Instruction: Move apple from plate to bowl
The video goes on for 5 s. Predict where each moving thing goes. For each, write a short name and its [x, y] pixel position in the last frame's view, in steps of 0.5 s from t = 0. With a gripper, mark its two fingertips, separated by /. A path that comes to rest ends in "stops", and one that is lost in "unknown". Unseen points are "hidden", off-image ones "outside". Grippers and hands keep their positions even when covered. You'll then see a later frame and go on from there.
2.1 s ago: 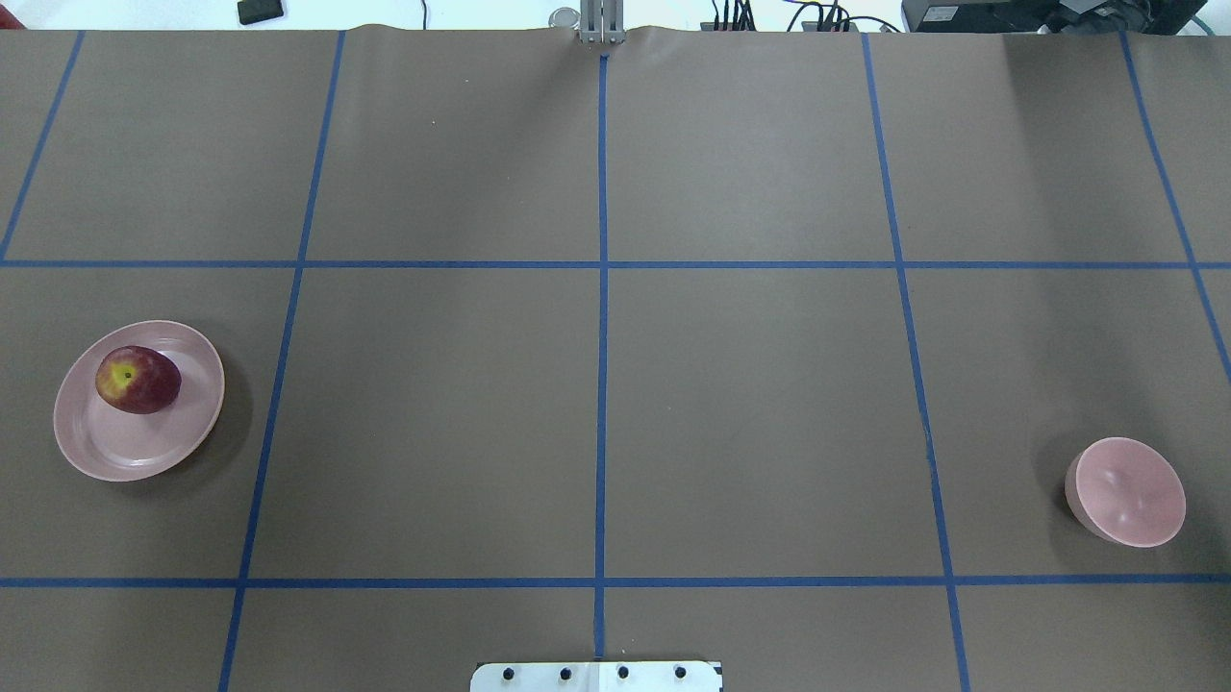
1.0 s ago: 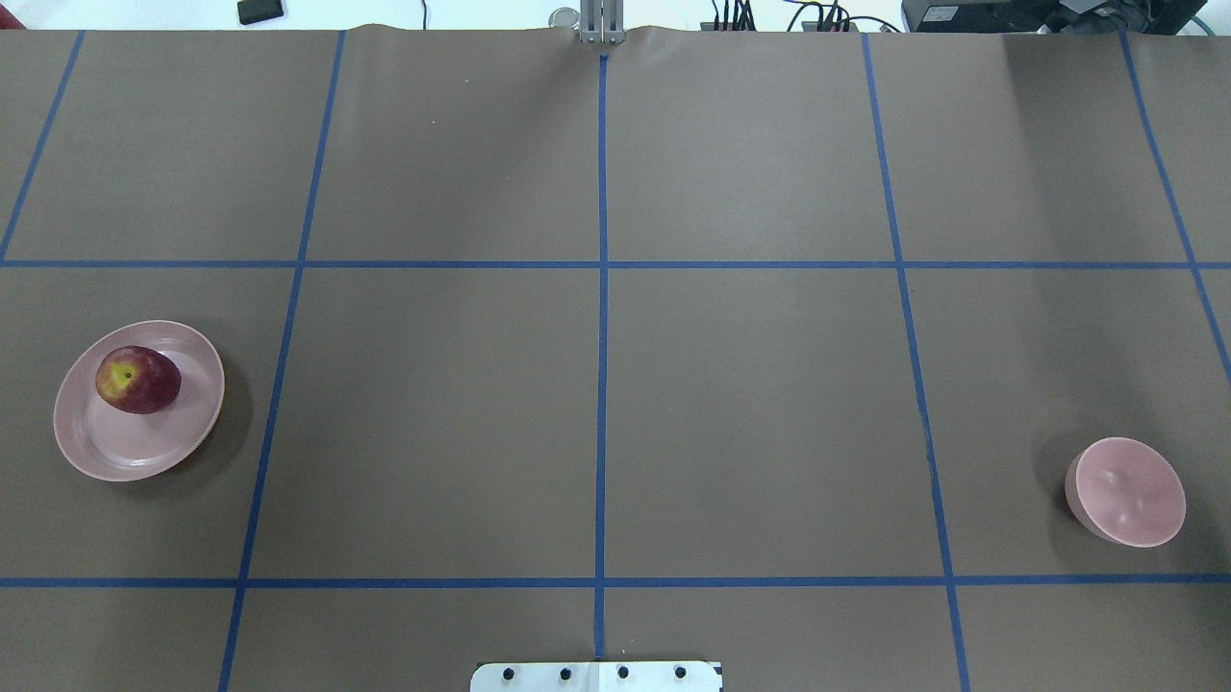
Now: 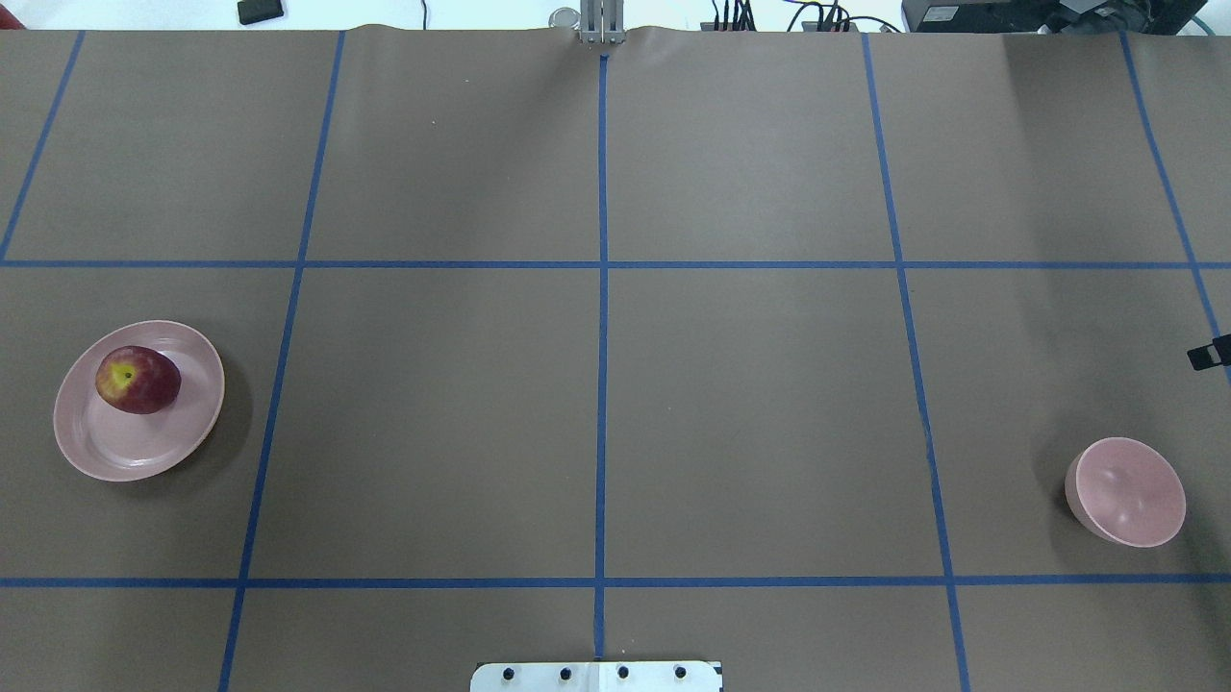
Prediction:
pink bowl: [1125, 492] [1125, 492] [1125, 492] [1125, 492] [1103, 481] [1015, 423] [773, 311] [666, 279] [618, 279] [591, 281] [591, 284]
robot's right gripper: [1194, 367]/outside [1166, 437]/[1227, 418] [1149, 466]/[1208, 444] [1124, 486]/[1176, 471] [1135, 482]/[1145, 479] [1049, 426]/[1052, 426] [802, 304]/[806, 304] [668, 278]/[671, 278] [643, 286]/[646, 287] [635, 290]/[637, 290] [625, 279]/[671, 289]

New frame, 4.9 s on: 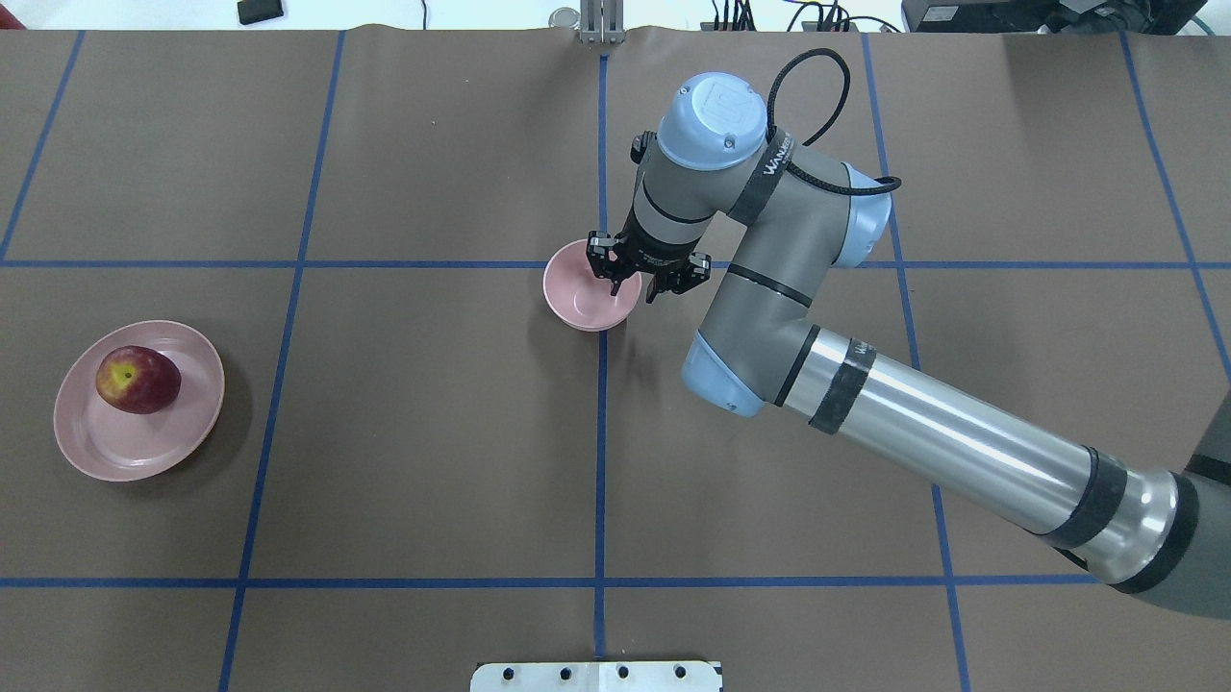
red apple: [138, 379] [138, 379] [138, 379] [138, 379] [138, 379] [141, 381] [146, 385] [204, 351] [365, 309] [551, 298] [597, 286]
robot's left gripper: outside outside/[11, 333] [58, 354]/[131, 373] [91, 357]/[161, 379] [103, 352]/[167, 376] [112, 363]/[174, 387] [129, 379]/[181, 400] [177, 358]/[230, 375] [343, 302]/[410, 318] [530, 299]/[595, 307] [576, 282]/[637, 289]
robot's right gripper: [620, 285]/[650, 291] [750, 255]/[820, 275] [992, 272]/[1065, 284] [1138, 288]/[1214, 291] [1147, 289]/[1224, 291] [1144, 290]/[1221, 292] [1139, 292]/[1215, 293] [1134, 293]/[1210, 294] stops

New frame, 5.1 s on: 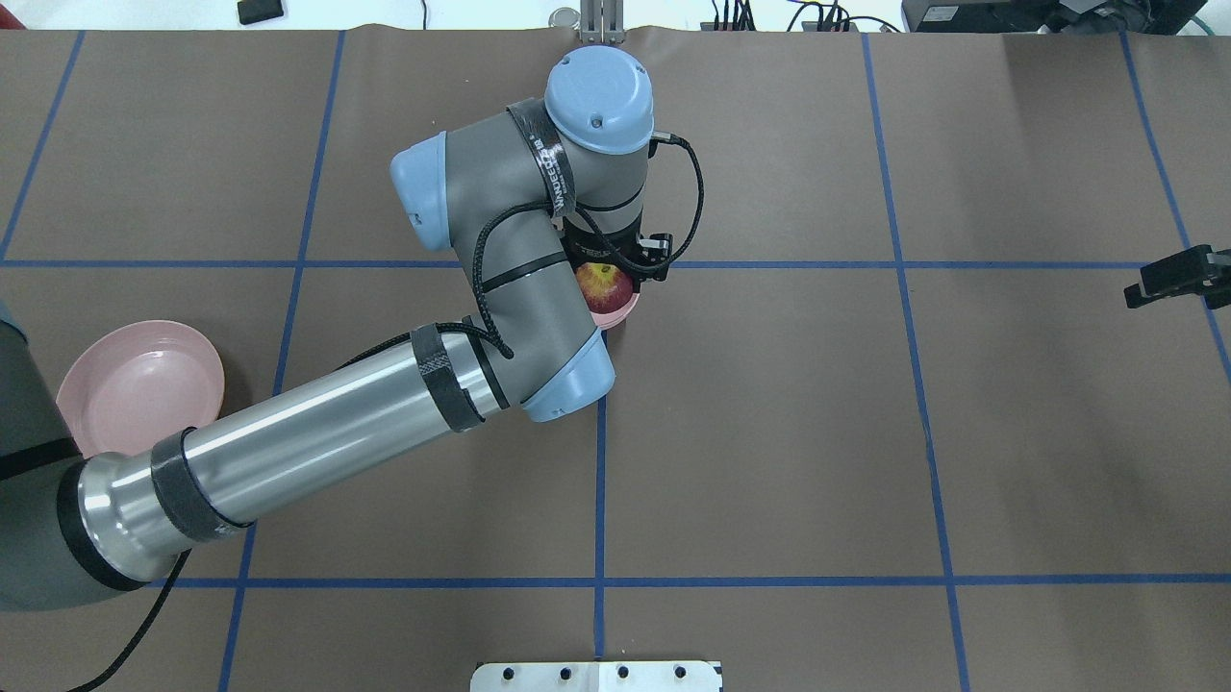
robot's left gripper: [576, 281]/[637, 288] [571, 279]/[631, 286] [568, 272]/[628, 279] [565, 271]/[636, 275] [502, 284]/[575, 291] [263, 252]/[337, 279] [1, 258]/[75, 283] outside/[7, 305] outside/[9, 299] outside/[16, 291] outside/[28, 288]
robot's right gripper: [1131, 299]/[1206, 300] [1129, 301]/[1205, 302] [1128, 303]/[1203, 304] [1126, 305]/[1201, 306] [1125, 306]/[1200, 307] [1125, 305]/[1200, 306] [1136, 304]/[1212, 304] [1208, 311]/outside outside outside outside

